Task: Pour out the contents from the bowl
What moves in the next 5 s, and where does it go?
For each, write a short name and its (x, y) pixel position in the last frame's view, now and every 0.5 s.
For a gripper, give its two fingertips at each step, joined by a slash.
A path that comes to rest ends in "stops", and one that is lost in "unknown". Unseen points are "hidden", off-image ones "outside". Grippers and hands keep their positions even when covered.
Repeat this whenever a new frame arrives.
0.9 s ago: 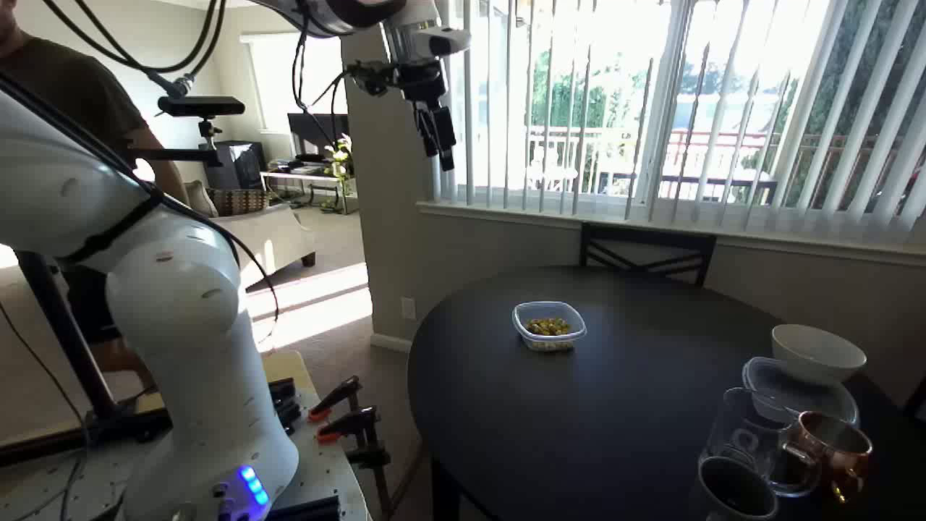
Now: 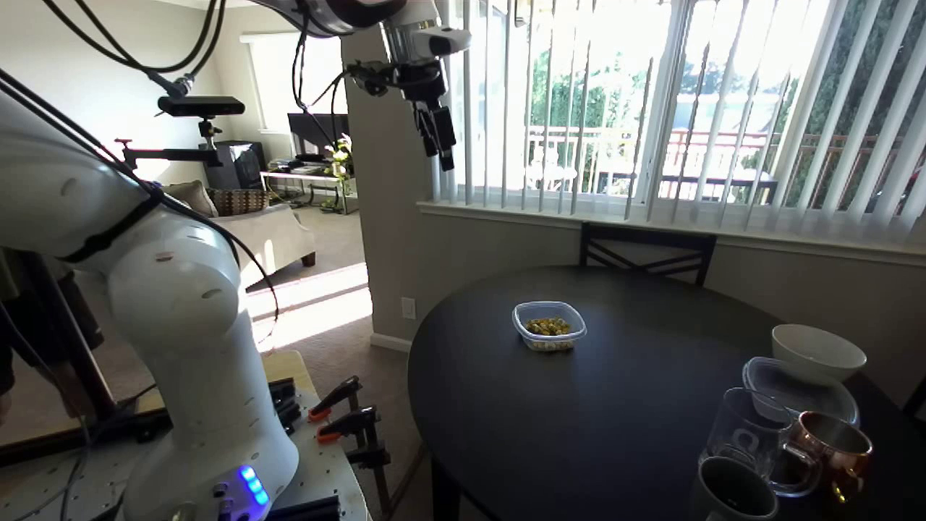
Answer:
black two-finger gripper: (449, 169)/(431, 156) (486, 180)/(463, 171) (524, 190)/(495, 185) (551, 204)/(519, 201) (535, 234)/(511, 223) (554, 247)/(531, 232) (573, 259)/(551, 240) (566, 273)/(547, 256) (559, 287)/(543, 272) (552, 299)/(539, 286) (547, 304)/(539, 293)

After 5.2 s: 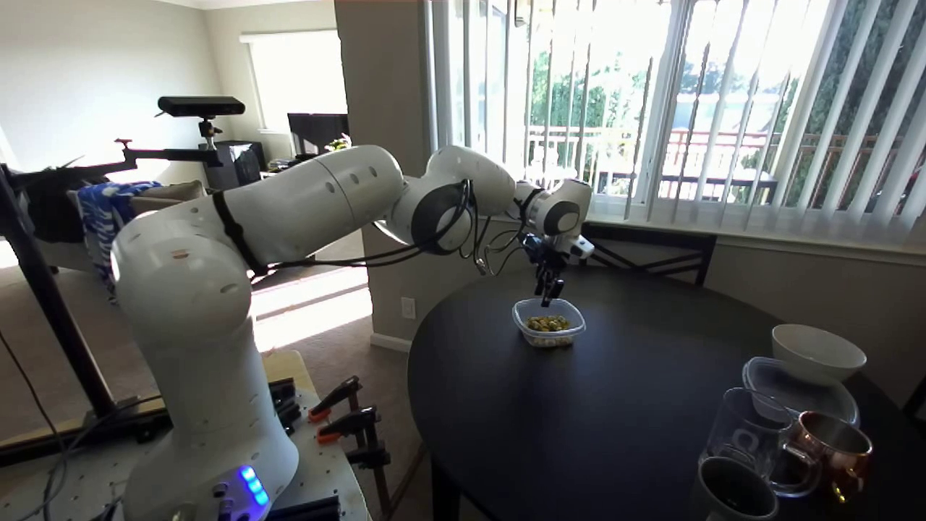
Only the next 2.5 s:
clear plastic bowl: (548, 323) (562, 313) (576, 302) (596, 286) (596, 269) (584, 252)
yellow food pieces: (548, 327) (561, 318) (574, 310) (596, 299) (597, 300) (588, 308)
black two-finger gripper: (546, 305)/(538, 295) (559, 292)/(555, 285) (573, 279)/(572, 275) (600, 264)/(598, 261) (601, 248)/(598, 245) (588, 231)/(587, 228)

